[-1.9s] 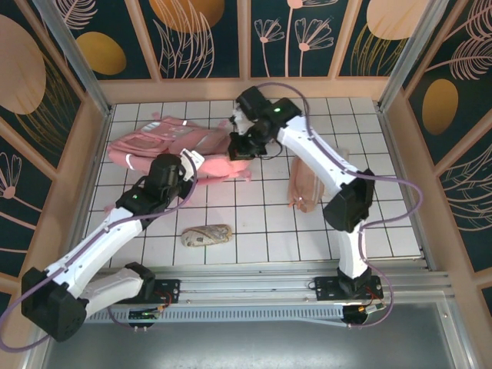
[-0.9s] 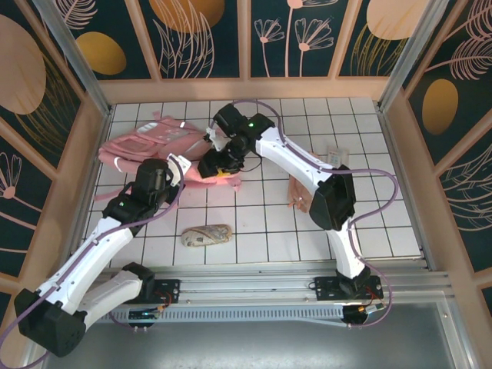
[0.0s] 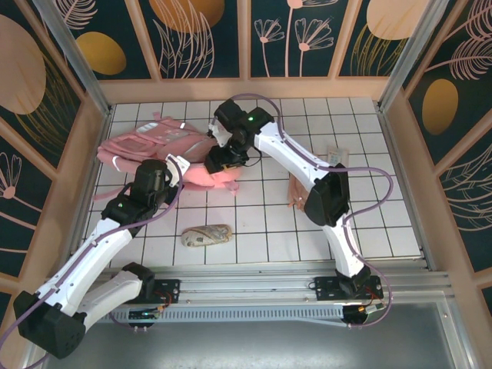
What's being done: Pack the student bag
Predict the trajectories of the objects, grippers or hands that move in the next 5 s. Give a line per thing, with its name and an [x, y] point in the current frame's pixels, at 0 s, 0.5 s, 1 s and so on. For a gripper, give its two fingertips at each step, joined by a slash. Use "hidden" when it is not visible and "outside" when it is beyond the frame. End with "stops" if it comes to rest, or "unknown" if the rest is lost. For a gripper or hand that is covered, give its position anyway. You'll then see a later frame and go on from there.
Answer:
pink backpack: [169, 154] [168, 154] [175, 156] [193, 165] [196, 170] [188, 171] [188, 170] [189, 170] [191, 172] stops
robot's left gripper: [171, 174]/[171, 174] [169, 174]/[169, 174] [167, 174]/[168, 174] [164, 161]/[189, 179] [197, 192]/[214, 215] [200, 192]/[217, 214] [198, 191]/[216, 212] [197, 191]/[215, 212] [196, 194]/[215, 215] stops
robot's right gripper: [210, 173]/[223, 170] [213, 172]/[214, 172] [233, 175]/[233, 175] [213, 155]/[214, 155] [249, 200]/[262, 199] [235, 196]/[249, 196] [236, 201]/[247, 201] [239, 204]/[242, 203] [239, 207]/[248, 204] [245, 213]/[251, 206] [251, 216]/[258, 207]

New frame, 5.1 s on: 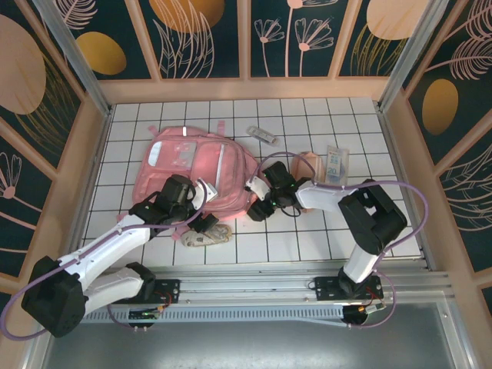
pink backpack: [194, 174] [194, 174] [194, 174] [191, 174] [191, 173] [195, 171] [192, 176] [189, 183] [186, 203] [185, 207] [182, 206]
robot's left gripper: [196, 195]/[214, 217] [198, 196]/[215, 217] [213, 193]/[227, 216] [213, 194]/[227, 217] [213, 195]/[228, 218] [223, 199]/[227, 205] [216, 202]/[216, 203] [200, 193]/[201, 194] [189, 164]/[209, 192] [224, 173]/[240, 201] [236, 200]/[252, 223]
robot's right gripper: [249, 215]/[257, 205] [254, 205]/[255, 205] [251, 206]/[258, 196] [246, 211]/[253, 201] [248, 205]/[248, 204] [243, 208]/[244, 208] [250, 187]/[250, 187] [254, 168]/[254, 167] [233, 150]/[234, 150] [267, 165]/[280, 165] [269, 169]/[284, 171]

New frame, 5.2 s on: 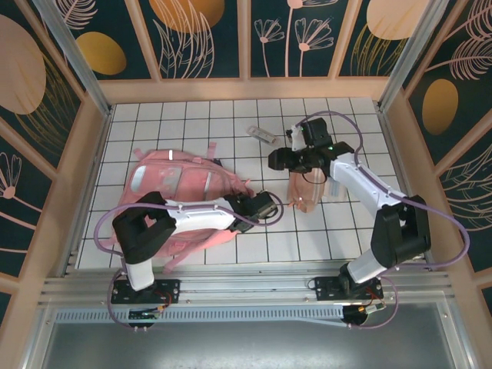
pink backpack: [181, 206] [174, 188] [177, 179] [162, 193] [175, 173] [205, 156] [213, 168] [204, 171] [194, 174] [188, 173] [185, 169]
small clear plastic case: [261, 135] [261, 135] [261, 135] hidden [261, 135] hidden [301, 147] stops
robot's left gripper: [237, 204]/[246, 218] [221, 174]/[223, 178] [205, 173]/[207, 178] [176, 189]/[177, 194] [195, 159]/[197, 163] [243, 135]/[243, 140] [211, 198]/[212, 202] [198, 192]/[208, 220] [194, 177]/[211, 203] [197, 178]/[213, 205] [203, 182]/[219, 208]
robot's right gripper: [270, 164]/[284, 166] [265, 160]/[278, 159] [236, 163]/[249, 161] [215, 162]/[220, 162] [227, 160]/[239, 143] [264, 131]/[282, 116] [247, 164]/[261, 161] [244, 185]/[254, 186] [230, 193]/[239, 197] [233, 187]/[233, 187] [224, 172]/[225, 172]

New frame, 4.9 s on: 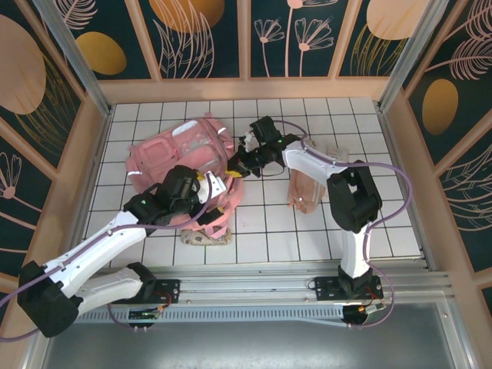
robot's left gripper: [204, 181]/[219, 207] [203, 191]/[214, 208] [203, 202]/[203, 202] [201, 202]/[201, 202] [201, 202]/[201, 202] [200, 202]/[201, 203] [202, 199]/[202, 200] [193, 205]/[193, 206] [192, 198]/[195, 203] [176, 176]/[197, 200] [172, 173]/[193, 195]
robot's right gripper: [226, 174]/[226, 174] [217, 164]/[217, 164] [224, 152]/[235, 159] [227, 194]/[233, 188] [217, 195]/[224, 190] [215, 200]/[219, 197] [227, 192]/[228, 191] [254, 181]/[254, 181] [244, 155]/[247, 151] [253, 146]/[263, 130] [233, 158]/[236, 141]

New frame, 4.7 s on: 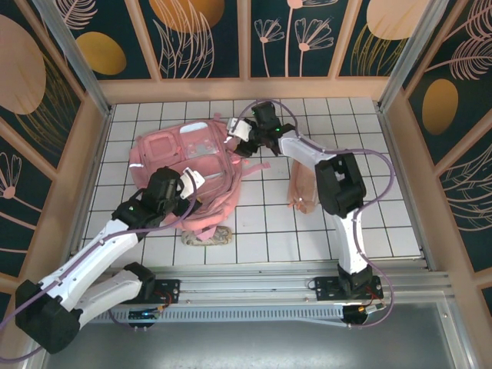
pink backpack: [188, 175] [186, 175] [184, 175] [182, 175] [193, 173] [208, 162] [223, 155] [218, 155] [218, 155] [220, 166] [223, 164]
robot's left gripper: [173, 175]/[194, 197] [171, 175]/[193, 197] [171, 181]/[192, 202] [171, 182]/[192, 203] [177, 180]/[198, 198] [190, 175]/[203, 181] [182, 159]/[207, 165] [158, 154]/[181, 147] [177, 152]/[178, 152] [178, 133]/[179, 133] [184, 129]/[184, 128]
robot's right gripper: [236, 148]/[241, 131] [231, 157]/[233, 140] [225, 158]/[226, 144] [221, 156]/[221, 155] [232, 167]/[232, 167] [241, 176]/[241, 175] [242, 183]/[243, 182] [239, 184]/[240, 184] [240, 183]/[240, 182] [224, 203]/[224, 202] [236, 210]/[242, 205]

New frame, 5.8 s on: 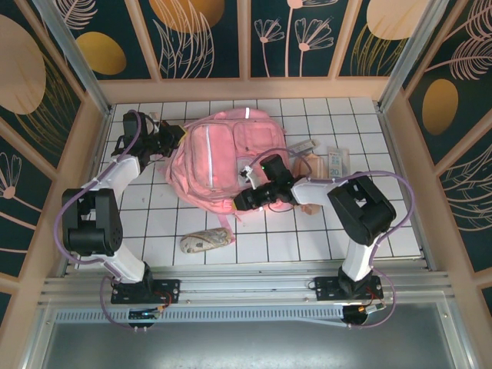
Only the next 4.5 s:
pink backpack: [229, 160] [230, 160] [231, 160] [231, 160] [229, 169] [227, 165] [230, 166] [221, 173] stops
robot's left gripper: [185, 134]/[185, 133] [186, 136]/[186, 135] [187, 138]/[187, 137] [187, 138]/[187, 137] [183, 144]/[183, 144] [180, 139]/[180, 138] [177, 147]/[177, 146] [169, 158]/[175, 147] [174, 178]/[195, 168] [178, 185]/[198, 176]
robot's right gripper: [232, 207]/[236, 206] [232, 204]/[243, 203] [241, 205]/[253, 202] [245, 206]/[245, 206] [226, 215]/[226, 215] [221, 200]/[221, 200] [233, 187]/[236, 186] [235, 197]/[247, 200] [241, 190]/[254, 197] [243, 191]/[256, 200]

